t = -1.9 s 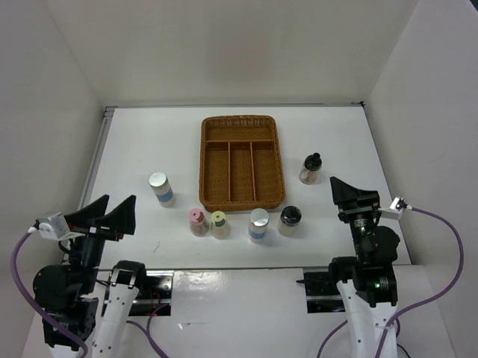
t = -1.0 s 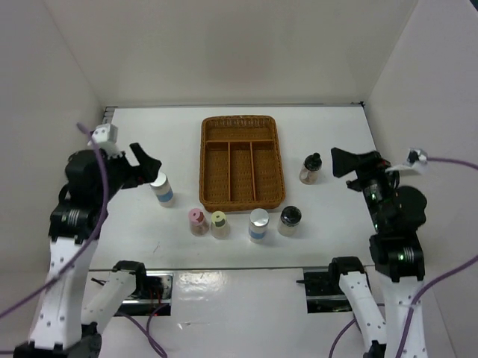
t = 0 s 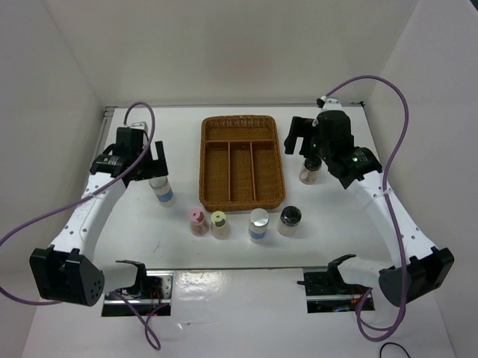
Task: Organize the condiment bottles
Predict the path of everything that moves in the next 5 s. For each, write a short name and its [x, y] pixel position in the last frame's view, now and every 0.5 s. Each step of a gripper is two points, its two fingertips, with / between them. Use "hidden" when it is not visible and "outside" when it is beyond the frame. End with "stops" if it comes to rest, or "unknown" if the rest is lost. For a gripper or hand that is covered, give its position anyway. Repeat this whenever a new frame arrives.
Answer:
silver-lidded bottle with blue label: [162, 189] [162, 189] [162, 189] [162, 189] [162, 189] [159, 162] [183, 149] [204, 140] [211, 145] [216, 146] [218, 146]
robot's left gripper: [138, 175]/[165, 171] [146, 179]/[172, 177] [146, 183]/[171, 181] [150, 186]/[171, 183] [152, 186]/[170, 184] [148, 162]/[167, 159] [171, 144]/[190, 144] [193, 136]/[210, 137] [203, 141]/[219, 143] [208, 142]/[224, 144] [209, 140]/[227, 143]
robot's right gripper: [286, 142]/[313, 144] [272, 140]/[299, 140] [272, 142]/[299, 143] [272, 145]/[299, 145] [271, 148]/[298, 149] [273, 158]/[299, 158] [271, 167]/[297, 167] [269, 170]/[295, 171] [268, 176]/[293, 176] [259, 183]/[284, 179] [251, 199]/[276, 194]

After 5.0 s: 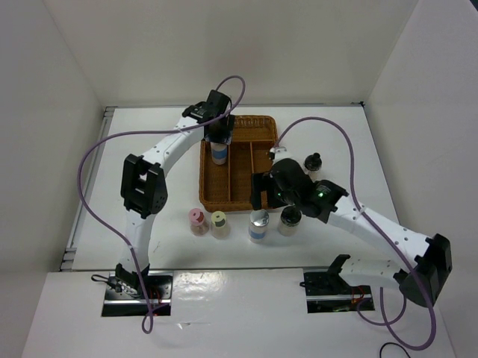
silver-lidded bottle with blue label: [258, 225] [258, 225] [258, 225] [258, 225] [258, 225] [240, 179] [227, 160] [217, 155] [216, 160] stops
robot's left gripper: [209, 140]/[227, 143] [203, 141]/[226, 146] [189, 147]/[215, 150] [180, 157]/[205, 159] [176, 171]/[202, 172] [166, 181]/[192, 180] [162, 191]/[188, 189] [162, 191]/[188, 188] [164, 190]/[189, 188] [165, 191]/[190, 190] [167, 193]/[192, 191]
robot's right gripper: [251, 200]/[276, 194] [248, 210]/[274, 204] [244, 221]/[270, 214] [247, 223]/[271, 217] [250, 222]/[268, 218] [234, 181]/[254, 176] [218, 158]/[235, 151] [209, 152]/[226, 146] [207, 161]/[223, 155] [209, 158]/[225, 153] [205, 161]/[228, 153]

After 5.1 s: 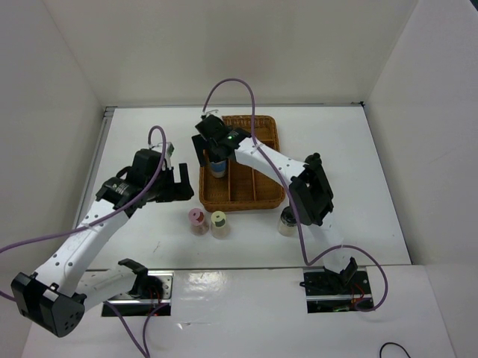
pink-capped spice bottle: [198, 222] [198, 222] [198, 222] [198, 222] [198, 222] [197, 222] [199, 190] [225, 143] [238, 130] [241, 134] [243, 139]
robot's left gripper: [167, 194]/[192, 192] [171, 199]/[196, 199] [180, 210]/[205, 213] [181, 210]/[206, 213] [184, 213]/[207, 216] [188, 215]/[203, 217] [187, 193]/[202, 195] [208, 138]/[223, 141] [233, 111]/[248, 116] [236, 126]/[248, 130] [237, 134]/[249, 139]
robot's right gripper: [205, 161]/[228, 153] [214, 151]/[240, 146] [256, 158]/[283, 160] [271, 163]/[297, 167] [280, 165]/[306, 171] [282, 167]/[308, 173] [282, 171]/[307, 177] [289, 170]/[314, 178] [291, 171]/[316, 180] [290, 173]/[315, 181] [288, 175]/[313, 183]

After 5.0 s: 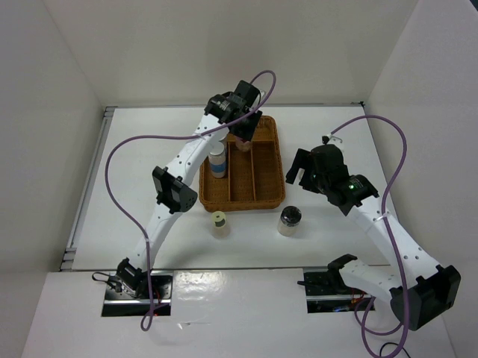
pink-capped spice bottle: [243, 139] [241, 144] [239, 150] stops
yellow-capped spice bottle: [219, 225] [219, 225] [219, 225] [219, 225] [219, 225] [219, 225] [219, 225] [217, 226] [228, 212] [263, 167] [247, 169]
robot's left gripper: [237, 134]/[249, 139] [235, 140]/[246, 145] [232, 144]/[249, 152] [225, 120]/[249, 128] [149, 88]/[186, 89] [140, 168]/[170, 167] [141, 189]/[168, 182] [141, 186]/[167, 178] stops
robot's right gripper: [288, 175]/[313, 183] [287, 175]/[312, 183] [285, 178]/[310, 184] [261, 187]/[285, 182] [213, 215]/[235, 199] [207, 222]/[230, 206] [206, 225]/[227, 212] [211, 224]/[223, 217] [223, 213]/[237, 207] [260, 163]/[275, 162] [241, 163]/[255, 160]

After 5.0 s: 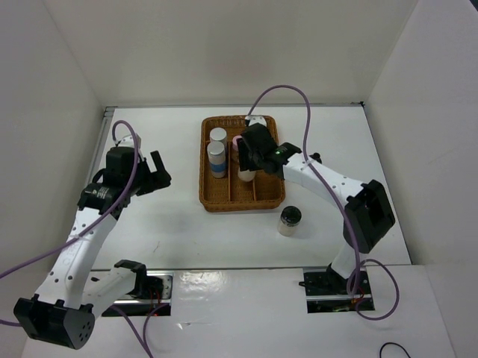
glass bottle with black knob cap: [311, 169] [311, 169] [311, 169] [311, 169] [311, 169] [311, 169] [311, 169] [311, 169] [312, 168] [310, 161] [296, 150]
robot's left gripper: [144, 184]/[169, 177] [146, 184]/[171, 178] [148, 183]/[173, 177] [153, 185]/[177, 180] stops
robot's right gripper: [242, 163]/[256, 161] [236, 164]/[249, 161] [229, 164]/[252, 159] [260, 138]/[288, 138] [324, 151]/[345, 161] [310, 157]/[330, 165] [311, 156]/[325, 162] [312, 157]/[322, 161] [312, 157]/[319, 159] [311, 155]/[318, 157] [296, 127]/[304, 129]

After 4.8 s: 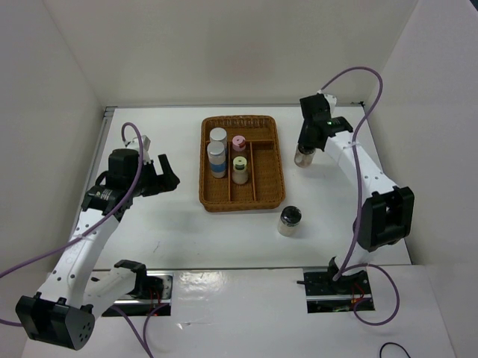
glass bottle with black knob cap: [305, 151] [284, 148] [268, 148] [266, 150] stops
robot's right gripper: [305, 140]/[313, 142] [274, 127]/[282, 128] [266, 137]/[274, 137] [262, 142]/[269, 142] [261, 140]/[269, 140] [259, 145]/[284, 147] [279, 178]/[301, 183] [281, 199]/[299, 201] [289, 206]/[302, 208] [289, 210]/[299, 212] [290, 212]/[297, 213]

